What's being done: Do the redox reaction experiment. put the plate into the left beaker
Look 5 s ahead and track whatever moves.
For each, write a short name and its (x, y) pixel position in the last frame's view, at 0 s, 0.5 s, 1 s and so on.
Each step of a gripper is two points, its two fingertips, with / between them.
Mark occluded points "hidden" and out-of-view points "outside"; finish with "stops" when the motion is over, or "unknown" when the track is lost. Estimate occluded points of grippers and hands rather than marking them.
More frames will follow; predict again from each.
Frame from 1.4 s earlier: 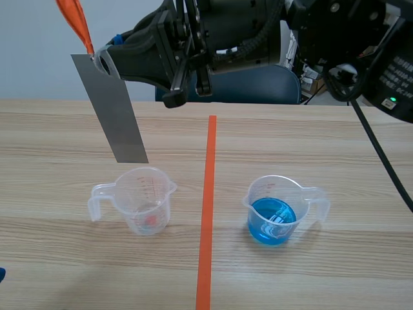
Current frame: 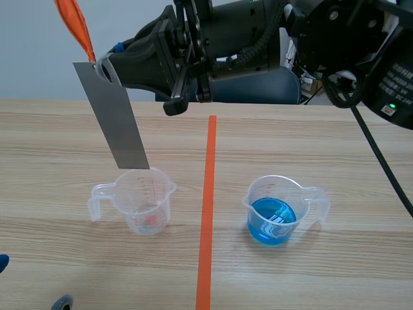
metal plate with orange clip: (110, 103) (110, 103) (110, 103) (110, 103) (110, 103) (110, 103) (117, 116) (125, 128) (128, 136) (126, 145) (122, 157)
robot's left gripper: outside/(55, 296) outside/(56, 291) outside/(56, 291) (1, 259)/(58, 292) outside/(56, 285) outside/(49, 284) outside/(53, 285) stops
robot's right gripper: (106, 65)/(106, 65) (106, 65)/(107, 65) (106, 65)/(107, 65) (106, 65)/(107, 65) (106, 65)/(107, 65) (106, 65)/(107, 65) (117, 86)/(117, 86) (119, 94)/(119, 93) (127, 106)/(127, 106) (123, 114)/(123, 114) (116, 137)/(117, 136)

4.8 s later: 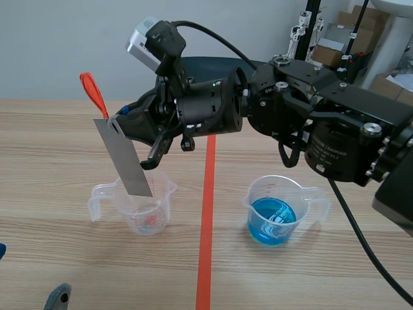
metal plate with orange clip: (120, 150) (126, 169) (126, 177) (123, 180) stops
robot's right gripper: (116, 122)/(117, 121) (118, 149)/(119, 148) (126, 160)/(126, 159) (121, 159)/(121, 158) (121, 165)/(121, 165) stops

